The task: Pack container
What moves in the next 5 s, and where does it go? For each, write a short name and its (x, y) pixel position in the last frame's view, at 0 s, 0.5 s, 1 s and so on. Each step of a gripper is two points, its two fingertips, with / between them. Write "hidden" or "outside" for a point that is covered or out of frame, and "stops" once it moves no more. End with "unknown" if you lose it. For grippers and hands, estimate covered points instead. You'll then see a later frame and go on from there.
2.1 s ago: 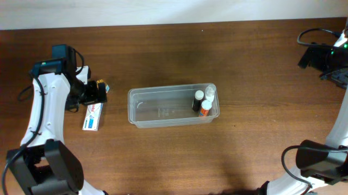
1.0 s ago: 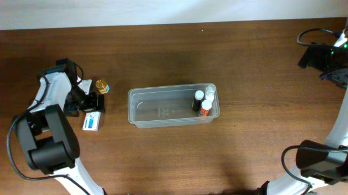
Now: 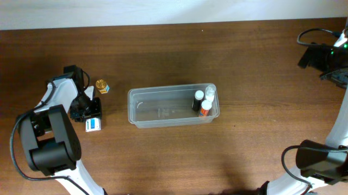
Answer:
white Panadol box: (93, 116) (101, 102) (108, 88) (126, 81) (151, 92) (156, 98) (156, 101) (156, 100) (156, 102) (157, 105) (155, 107)
robot's left gripper: (90, 121)/(102, 119) (94, 113)/(104, 110) (104, 92)/(114, 91) (123, 82)/(134, 86) (148, 90)/(156, 99) (154, 94)/(160, 102) (153, 100)/(157, 107) (154, 99)/(157, 106) (155, 98)/(157, 106) (155, 102)/(158, 111) (155, 102)/(158, 112)

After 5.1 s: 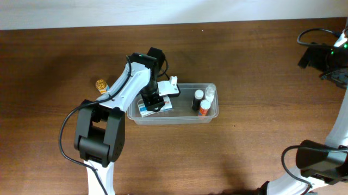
small gold-lidded jar: (102, 87) hidden hidden hidden (102, 87) (102, 87) (102, 87) (101, 87) (102, 86) (103, 84) (113, 72)
robot's left gripper: (155, 102)/(158, 112) (157, 97)/(161, 107) (153, 88)/(163, 98) (143, 84)/(160, 95) (93, 64)/(117, 63) (91, 81)/(113, 77) (96, 87)/(118, 86) (95, 90)/(110, 89) (99, 89)/(106, 89) (102, 93)/(110, 91) (106, 69)/(115, 68)

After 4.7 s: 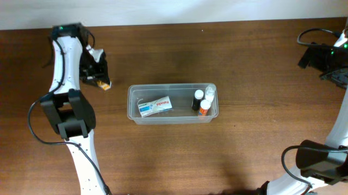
small gold-lidded jar: (104, 83) (119, 64) (143, 78) (152, 102) hidden hidden hidden hidden hidden (149, 114) (150, 116)
robot's left gripper: (102, 85)/(110, 83) (111, 60)/(121, 60) (138, 84)/(148, 87) (151, 105)/(159, 109) (150, 111)/(158, 115) (149, 114)/(157, 118) (149, 112)/(157, 116) (149, 110)/(157, 115) (146, 110)/(154, 115) (147, 114)/(155, 119) (149, 114)/(156, 119)

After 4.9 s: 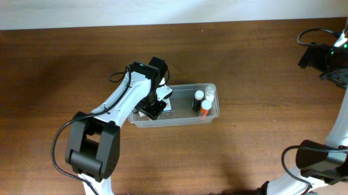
robot's left gripper: (149, 114)/(156, 119) (148, 114)/(157, 120) (147, 114)/(157, 121) (141, 87)/(165, 100) (119, 77)/(153, 93) (46, 88)/(94, 96) (71, 94)/(109, 99) (96, 110)/(128, 118) (99, 120)/(128, 126) stops

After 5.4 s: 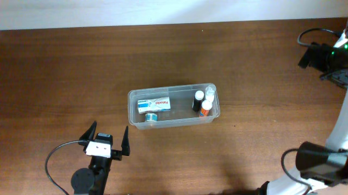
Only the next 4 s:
robot's right gripper: (302, 66)/(333, 81) (283, 92)/(321, 101) (271, 109)/(306, 108) (244, 117)/(276, 108) (244, 117)/(274, 112) (242, 120)/(269, 116) stops

